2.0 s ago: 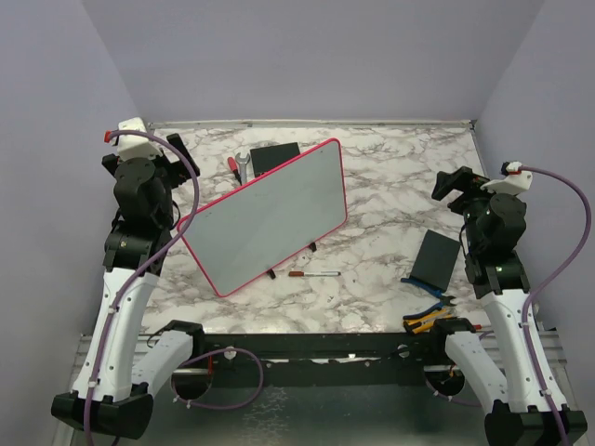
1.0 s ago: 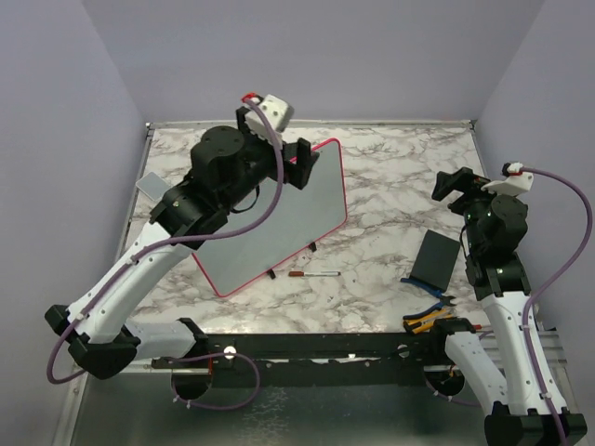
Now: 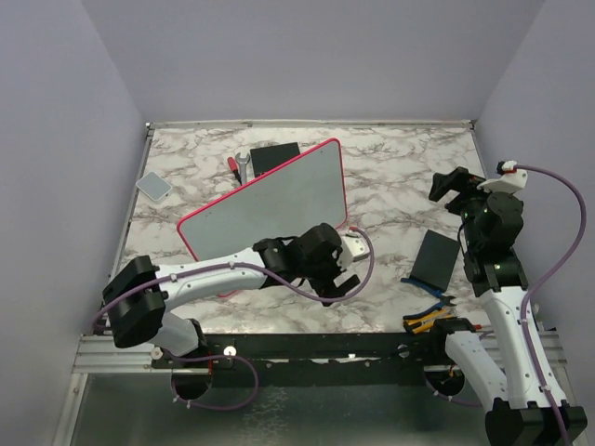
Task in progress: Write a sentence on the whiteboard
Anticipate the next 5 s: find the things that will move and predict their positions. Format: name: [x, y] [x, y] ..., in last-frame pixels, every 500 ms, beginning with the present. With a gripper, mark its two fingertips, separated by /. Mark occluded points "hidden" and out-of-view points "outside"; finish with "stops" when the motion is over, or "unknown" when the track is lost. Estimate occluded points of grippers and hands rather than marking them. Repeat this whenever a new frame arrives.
white marker pen: hidden hidden hidden hidden hidden [334, 284] hidden hidden hidden hidden [343, 269]
red marker cap: hidden hidden hidden hidden [301, 288] [315, 296] [315, 297] hidden hidden hidden hidden
robot's left gripper: [328, 267]/[343, 296] [323, 270]/[335, 293] [324, 266]/[332, 282] [327, 271]/[332, 281] [331, 274]/[332, 275] [339, 270]/[344, 275] [325, 275]/[337, 287] [314, 292]/[323, 302] [317, 295]/[317, 295] [320, 275]/[320, 275] [320, 285]/[320, 285]
robot's right gripper: [438, 174]/[470, 185] [438, 174]/[470, 185] [437, 175]/[469, 185] [436, 175]/[468, 185] [436, 175]/[468, 185] [436, 175]/[467, 185] [435, 175]/[467, 185] [434, 175]/[466, 185] [420, 180]/[449, 187] [377, 221]/[395, 225] [348, 262]/[356, 262]

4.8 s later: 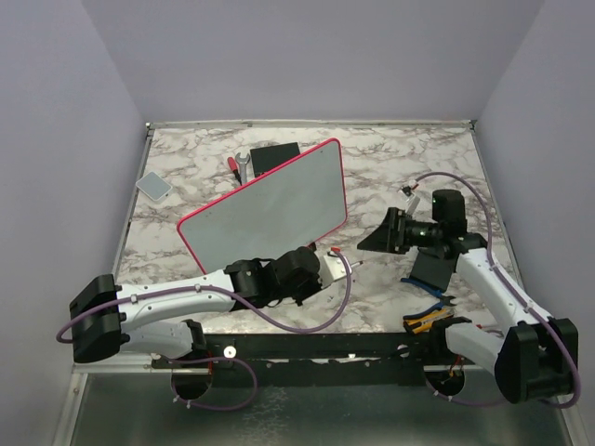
robot's left gripper: [318, 283]/[318, 283] [320, 285]/[320, 285] [321, 286]/[321, 286] [321, 287]/[321, 287] [321, 287]/[321, 287] [320, 288]/[320, 288] [324, 285]/[324, 285] [329, 277]/[329, 277] [332, 273]/[332, 273] [336, 271]/[336, 271] [341, 270]/[341, 270]
robot's right gripper: [359, 246]/[368, 248] [341, 273]/[346, 272] [338, 274]/[341, 273] [337, 277]/[340, 276] [337, 281]/[339, 280] [337, 281]/[338, 281] [342, 276]/[342, 276] [347, 268]/[347, 268] [351, 264]/[352, 264] [356, 262]/[357, 261] [362, 261]/[362, 260]

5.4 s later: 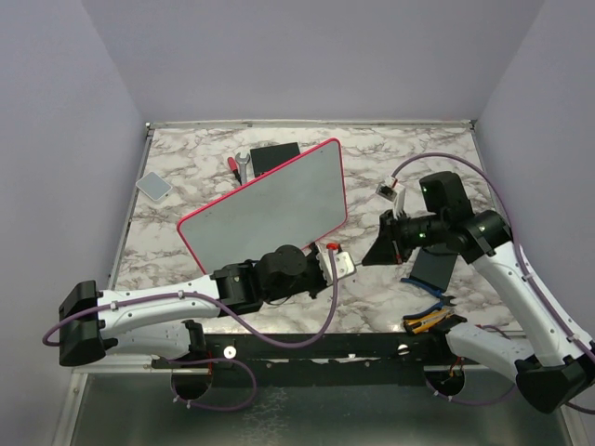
white marker pen: [358, 265] [363, 256] hidden hidden [380, 230] [382, 225] [390, 219] [354, 224] [317, 229] [270, 236] [230, 240]
robot's left gripper: [341, 269]/[341, 269] [310, 286]/[310, 286] [316, 283]/[316, 283] [324, 285]/[324, 285] [324, 292]/[328, 295] [326, 277]/[341, 292] [313, 205]/[335, 218] [297, 148]/[323, 160] [216, 134]/[245, 135] [167, 174]/[195, 167] [168, 185]/[195, 177]
robot's right gripper: [364, 260]/[365, 260] [367, 255]/[368, 254] [371, 246]/[372, 246] [374, 228]/[376, 228] [375, 226]/[377, 226] [380, 221]/[381, 221] [389, 216]/[390, 215] [382, 212]/[384, 211] [343, 216]/[344, 215] [264, 243]/[265, 241] [233, 243]/[234, 241]

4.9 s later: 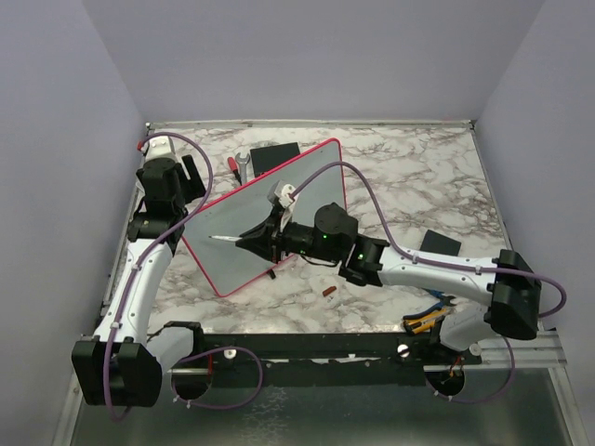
white marker pen: [232, 239] [224, 245] [220, 244] [224, 244] [228, 243] [228, 242] [224, 241] [229, 245] [238, 253] [241, 247] [239, 244]
robot's right gripper: [237, 241]/[238, 239] [228, 247]/[229, 245] [221, 245]/[222, 243] [225, 238]/[226, 237] [234, 236]/[235, 235] [230, 244]/[231, 243] [226, 243]/[227, 241] [234, 253]/[235, 252] [240, 259]/[241, 257] [244, 247]/[245, 245] [240, 243]/[242, 241]

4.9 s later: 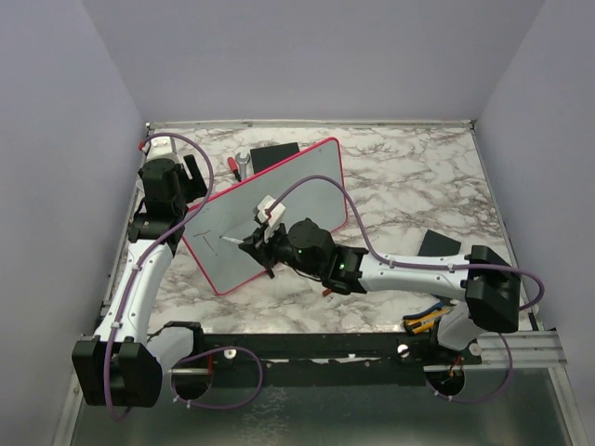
white marker pen: [239, 242] [238, 249] [243, 247] [246, 241] [250, 237] [250, 240] [248, 242] [247, 245] [248, 246] [250, 245] [249, 239]

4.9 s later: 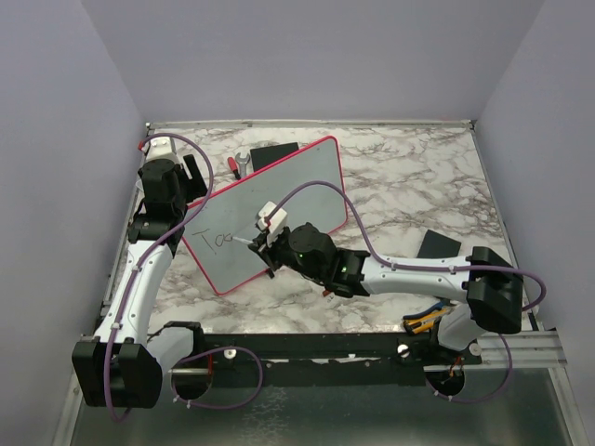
white marker pen: [250, 242] [245, 226] [245, 222] [250, 235] [254, 242] [263, 237] [261, 233] [256, 231] [255, 239] [259, 237] [260, 233]
robot's right gripper: [251, 241]/[252, 240] [247, 225]/[249, 223] [248, 222]/[249, 221] [252, 235]/[253, 233] [256, 242]/[257, 240] [264, 238]/[265, 236] [262, 233]/[264, 232] [257, 231]/[259, 229] [256, 238]/[258, 237] [261, 239]/[262, 237] [260, 231]/[262, 230]

